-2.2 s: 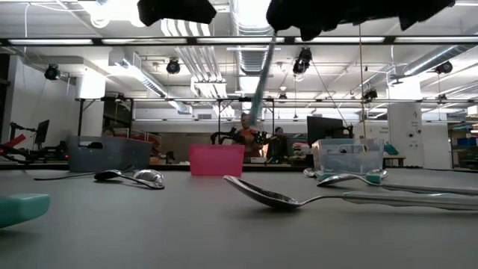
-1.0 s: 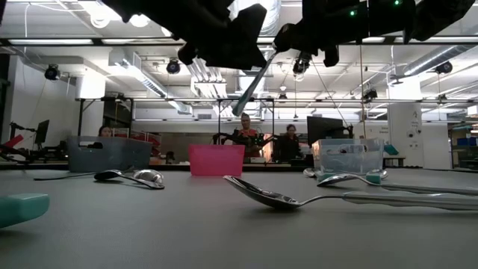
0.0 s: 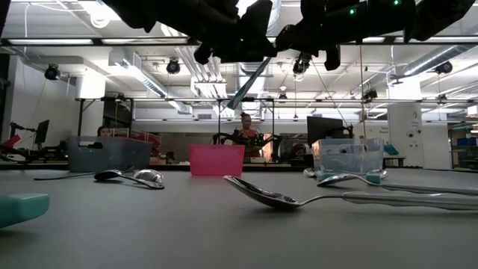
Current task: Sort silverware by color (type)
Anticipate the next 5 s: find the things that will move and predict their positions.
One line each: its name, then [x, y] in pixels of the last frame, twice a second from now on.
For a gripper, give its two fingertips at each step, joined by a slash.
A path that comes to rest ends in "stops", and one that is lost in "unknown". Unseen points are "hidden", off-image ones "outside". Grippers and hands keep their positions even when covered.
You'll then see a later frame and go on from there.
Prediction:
spoon with gray-blue handle: [261, 69] [261, 70] [262, 71] [264, 71] [264, 72] [259, 78] [223, 80] [173, 90] [128, 100] [113, 106] [103, 116]
robot's left gripper: [262, 56]/[273, 52] [266, 57]/[275, 53] [274, 65]/[283, 63] [272, 66]/[277, 66] [272, 65]/[273, 65] [273, 70]/[273, 70] [231, 78]/[231, 78] [183, 80]/[183, 80] [135, 107]/[136, 107] [122, 111]/[122, 111] [112, 125]/[112, 125]
robot's right gripper: [276, 42]/[276, 43] [276, 42]/[276, 43] [276, 43]/[276, 43] [277, 45]/[277, 46] [277, 45]/[277, 46] [275, 44]/[280, 50] [279, 46]/[287, 54] [286, 46]/[294, 53] stops

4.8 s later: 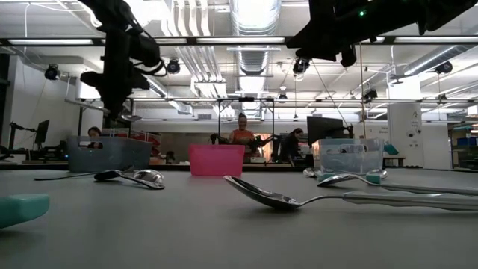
spoon with gray-blue handle: [103, 110] [104, 126] [105, 128] [105, 129] hidden hidden hidden hidden hidden hidden hidden
robot's left gripper: [112, 117]/[113, 117] [110, 133]/[111, 133] [110, 135]/[111, 135] [112, 138]/[112, 138] [114, 146]/[114, 146] [114, 146]/[115, 146] [117, 135]/[119, 136] [180, 88]/[181, 87] [194, 58]/[194, 57] [196, 42]/[196, 42] [173, 59]/[172, 59]
robot's right gripper: [286, 47]/[294, 54] [286, 48]/[294, 54] [286, 48]/[294, 54] [286, 48]/[294, 54] [287, 48]/[294, 54] [287, 48]/[294, 54] [287, 49]/[294, 55] [288, 61]/[296, 69] [291, 85]/[300, 96] [265, 79]/[277, 90] [311, 130]/[327, 130]

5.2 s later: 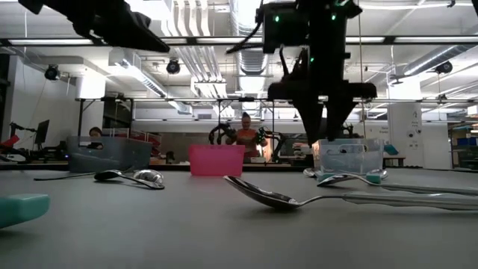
spoon with teal handle: [320, 175] [320, 175] [320, 175] [320, 175] [318, 175] [310, 171] [283, 148] [259, 130] [237, 115] [224, 117] [222, 136]
robot's left gripper: [167, 48]/[166, 48] [157, 32]/[156, 31] [157, 30]/[156, 30] [157, 30]/[156, 30] [157, 30]/[156, 30] [157, 30]/[156, 30] [157, 30]/[156, 30] [157, 29]/[156, 28] [158, 26]/[157, 26] stops
robot's right gripper: [314, 144]/[330, 142] [315, 169]/[331, 164] [310, 176]/[323, 174] [309, 176]/[322, 174] [310, 182]/[325, 179] [311, 184]/[315, 184] [282, 160]/[285, 160] [241, 113]/[244, 114] [222, 96]/[224, 96] [224, 120]/[226, 121] [221, 138]/[223, 139]

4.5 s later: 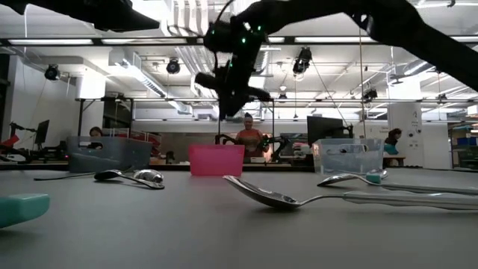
spoon with teal handle: [224, 117] [222, 136] [222, 140] hidden hidden hidden hidden hidden hidden hidden hidden
robot's left gripper: [157, 25]/[156, 24] [157, 23]/[156, 23] [157, 23]/[156, 23] [157, 23]/[156, 23] [157, 24]/[156, 23] [157, 24]/[156, 23] [157, 23]/[156, 23] [153, 26]/[152, 25] [146, 57]/[146, 55] [117, 111]/[118, 110] [91, 150]/[92, 150]
robot's right gripper: [224, 120]/[226, 121] [221, 138]/[223, 139] [219, 139]/[222, 140] [217, 146]/[220, 147] [218, 153]/[221, 153] [217, 152]/[223, 153] [226, 117]/[232, 117] [242, 63]/[245, 64] [272, 36]/[275, 39] [295, 64]/[297, 66] [294, 67]/[296, 70]

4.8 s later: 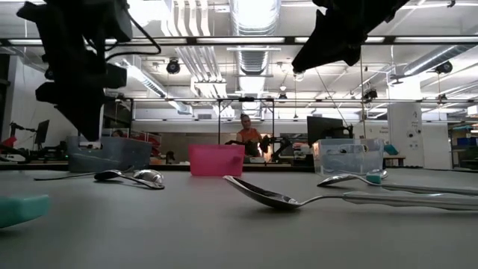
black metal spoon: [88, 174] [88, 174] [88, 174] [88, 174] [90, 174] [102, 157] [156, 94] [188, 57] [189, 57] [192, 55] [198, 58]
robot's left gripper: [92, 140]/[93, 140] [88, 161]/[90, 162] [91, 169]/[95, 172] [92, 174]/[96, 177] [94, 175]/[95, 176] [109, 156]/[109, 156] [187, 51]/[187, 51] [191, 56]/[191, 56] [192, 56]/[192, 56] [194, 55]/[194, 55] [198, 51]/[198, 51]
robot's right gripper: [294, 67]/[295, 70] [294, 68]/[296, 70] [294, 68]/[296, 70] [294, 68]/[296, 70] [294, 68]/[296, 70] [285, 70]/[286, 72] [236, 76]/[240, 78] [235, 39]/[240, 41] [223, 29]/[236, 38] [215, 28]/[227, 38] [217, 35]/[217, 36]

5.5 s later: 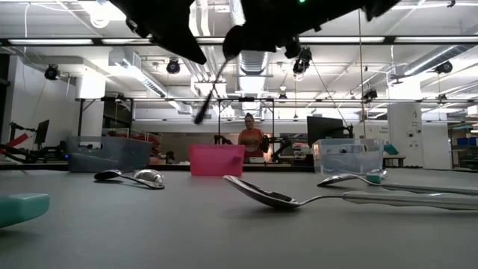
black metal spoon: [220, 75] [261, 89] [262, 84] [262, 84] [262, 84] [262, 84] [261, 84] [257, 68] [250, 41] [246, 25] [246, 26]
robot's left gripper: [199, 59]/[202, 61] [222, 42]/[223, 39] [233, 52]/[238, 47] [241, 59]/[243, 52] [258, 68]/[261, 61] [260, 62]/[261, 62] [260, 59]/[260, 59] [249, 41]/[249, 41] [240, 9]/[240, 9] stops
robot's right gripper: [227, 48]/[227, 48] [250, 57]/[250, 57] [248, 53]/[248, 53] [248, 53]/[248, 53] [248, 54]/[248, 54] [248, 54]/[248, 54] [245, 42]/[247, 48] [271, 2]/[274, 9] [258, 22]/[265, 24] [245, 27]/[252, 26] [242, 30]/[247, 30]

